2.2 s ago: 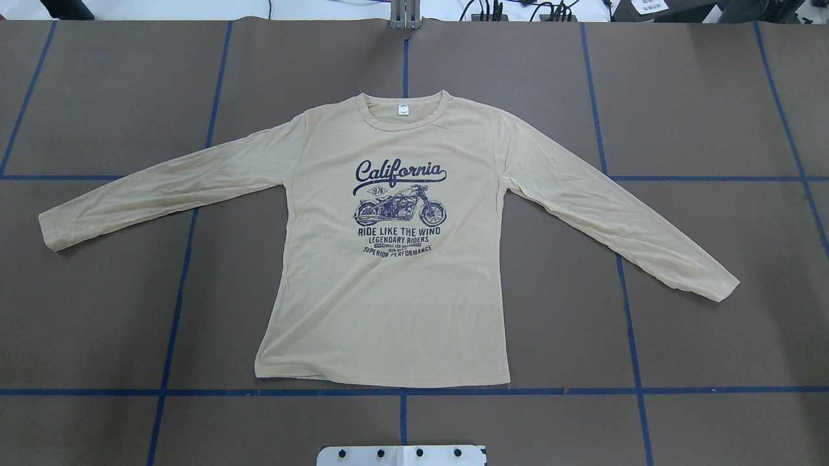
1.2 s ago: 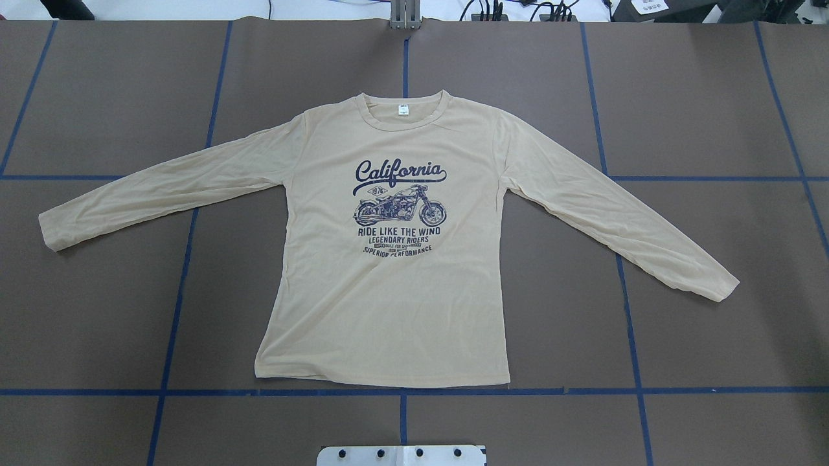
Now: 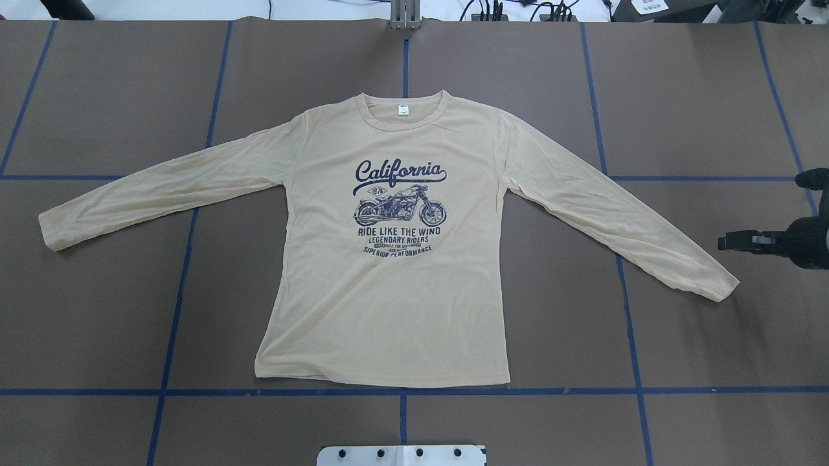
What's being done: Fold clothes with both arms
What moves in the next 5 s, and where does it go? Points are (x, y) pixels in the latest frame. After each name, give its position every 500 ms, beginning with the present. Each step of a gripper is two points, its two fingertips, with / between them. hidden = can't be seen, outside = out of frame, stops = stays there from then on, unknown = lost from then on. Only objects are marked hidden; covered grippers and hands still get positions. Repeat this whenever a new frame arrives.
cream long-sleeved shirt: (392, 230) (392, 230) (392, 230) (392, 230) (392, 230) (392, 230) (389, 230) (378, 230) (367, 229) (360, 229) (356, 231)
robot's right gripper: (716, 250)/(747, 253) (720, 263)/(742, 265) (719, 268)/(739, 270) (720, 272)/(738, 274) (732, 278)/(732, 278) (721, 273)/(721, 273) (698, 237)/(698, 237) (594, 148)/(594, 148) (467, 81)/(467, 81) (325, 57)/(325, 57) (242, 54)/(243, 55)

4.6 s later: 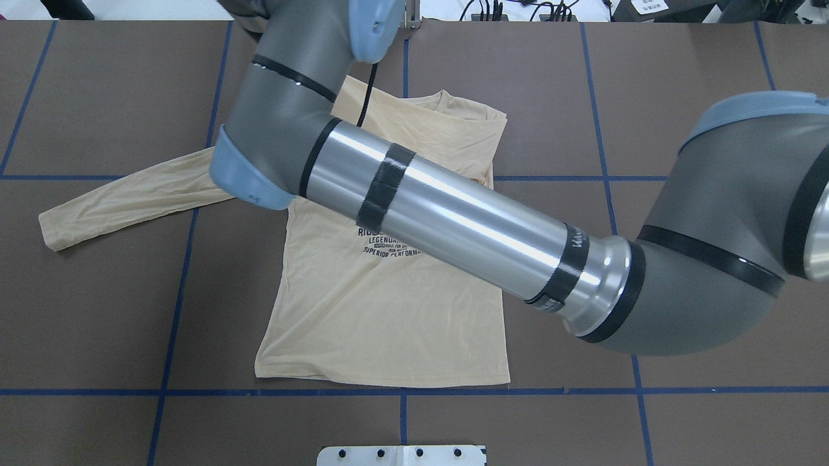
robot's left gripper: outside outside outside outside outside outside outside/(4, 228) (4, 212)/(41, 244) (27, 217)/(57, 244) (42, 214)/(68, 238) (40, 219)/(65, 242)
robot's right gripper: (309, 59)/(309, 59) (236, 52)/(239, 54) (206, 22)/(249, 51) (261, 14)/(315, 46) (400, 60)/(456, 80) (574, 109)/(634, 114) (714, 159)/(768, 157) (750, 174)/(804, 171) stops

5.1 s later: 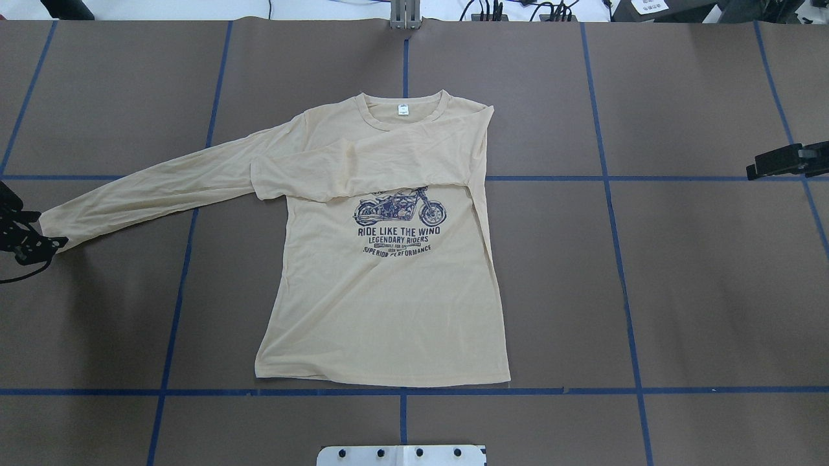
cream long-sleeved shirt: (355, 234) (355, 234) (357, 234) (363, 234) (368, 234) (373, 234) (384, 237) stops
robot's left gripper: (39, 220)/(64, 244) (43, 225)/(66, 248) (56, 234)/(61, 239) (73, 229)/(73, 230) (153, 170)/(154, 170) (259, 117)/(260, 117) (397, 131)/(398, 131) (467, 153)/(481, 156) (459, 151)/(509, 161) (382, 180)/(430, 194) (274, 228)/(321, 244)
robot's right gripper: (751, 173)/(804, 170) (750, 172)/(803, 170) (748, 171)/(802, 168) (746, 170)/(800, 168) (746, 170)/(799, 167) (744, 168)/(797, 165) (743, 168)/(796, 165) (744, 168)/(796, 166) (734, 159)/(787, 159) (675, 166)/(728, 175) (589, 235)/(642, 248)

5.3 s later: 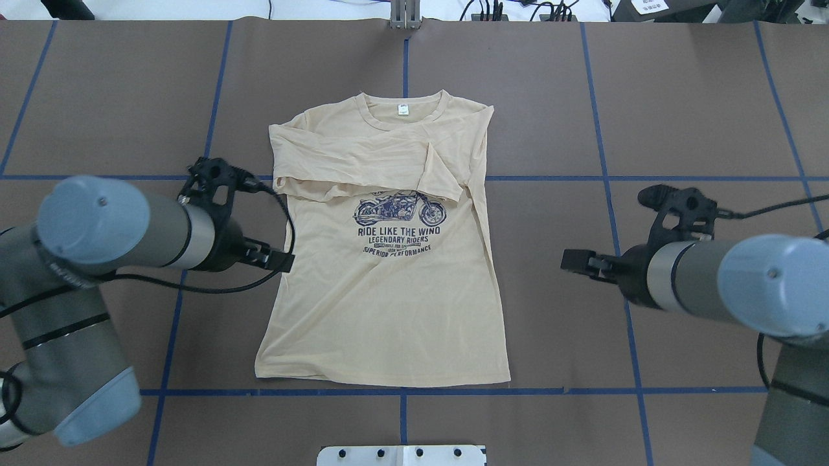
robot's left gripper: (229, 261)/(275, 276) (228, 332)/(270, 341) (244, 359)/(272, 365) (253, 370)/(275, 374) (252, 372)/(271, 375) (253, 372)/(269, 375) (259, 373)/(262, 374) stops
robot's right gripper: (557, 281)/(611, 295) (535, 309)/(590, 323) (535, 309)/(590, 323) (536, 309)/(590, 323) (535, 310)/(590, 324) (535, 310)/(590, 324) (536, 311)/(590, 325) (516, 326)/(569, 341) (490, 361)/(535, 375) (504, 380)/(517, 384) (505, 383)/(517, 387)

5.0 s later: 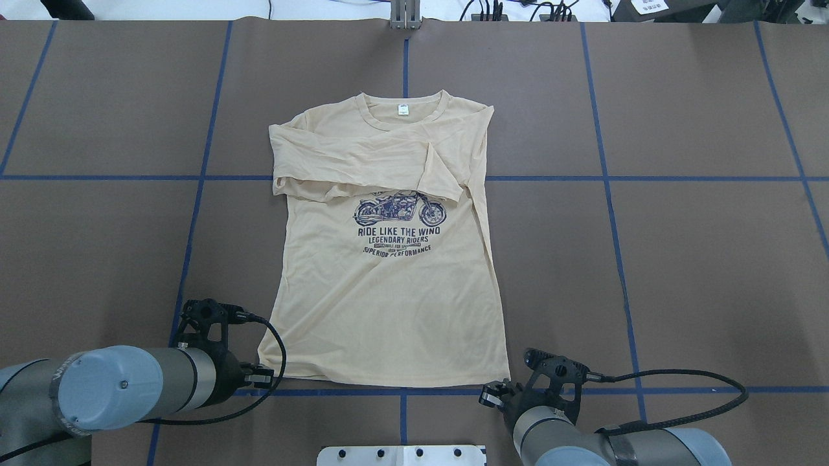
cream long-sleeved shirt: (386, 239) (386, 239) (386, 239) (386, 239) (386, 239) (386, 240) (390, 279) (393, 317) (390, 291) (385, 248) (381, 242)
robot's left gripper: (261, 370)/(262, 370) (261, 370)/(261, 370) (261, 369)/(262, 369) (262, 369)/(262, 369) (260, 369)/(261, 369) (262, 374)/(263, 374) (237, 422)/(238, 423) (240, 419)/(241, 419) (265, 276)/(266, 276) (251, 200)/(252, 200) (258, 186)/(259, 186)
robot's right gripper: (505, 384)/(517, 387) (505, 376)/(517, 380) (501, 374)/(514, 379) (502, 375)/(515, 379) (503, 376)/(506, 377) (509, 355)/(510, 355) (566, 394)/(566, 394) (554, 380)/(554, 380) (521, 238)/(521, 238) (498, 164)/(498, 164) (468, 145)/(468, 145)

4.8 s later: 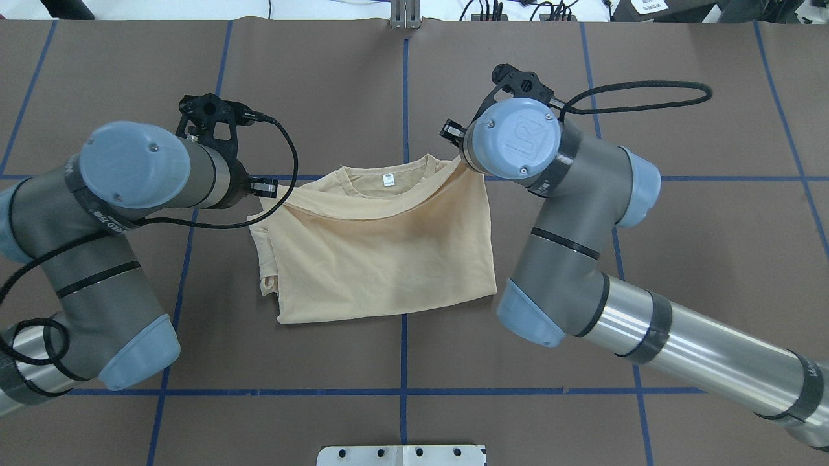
cream long-sleeved shirt: (382, 242) (378, 242) (378, 239) (378, 239) (378, 239) (378, 239) (378, 239) (378, 238) (378, 236) (346, 210) (312, 184)
robot's left gripper: (255, 187)/(256, 187) (263, 188)/(263, 188) (256, 178)/(279, 185) (232, 228)/(278, 239) (257, 292)/(296, 300) (269, 305)/(292, 309) (275, 315)/(294, 319) (284, 319)/(287, 320) (271, 296)/(272, 296) (215, 172)/(215, 172) (229, 45)/(230, 45)
robot's right gripper: (471, 149)/(471, 149) (473, 143)/(473, 144) (476, 124)/(499, 135) (485, 121)/(530, 139) stops

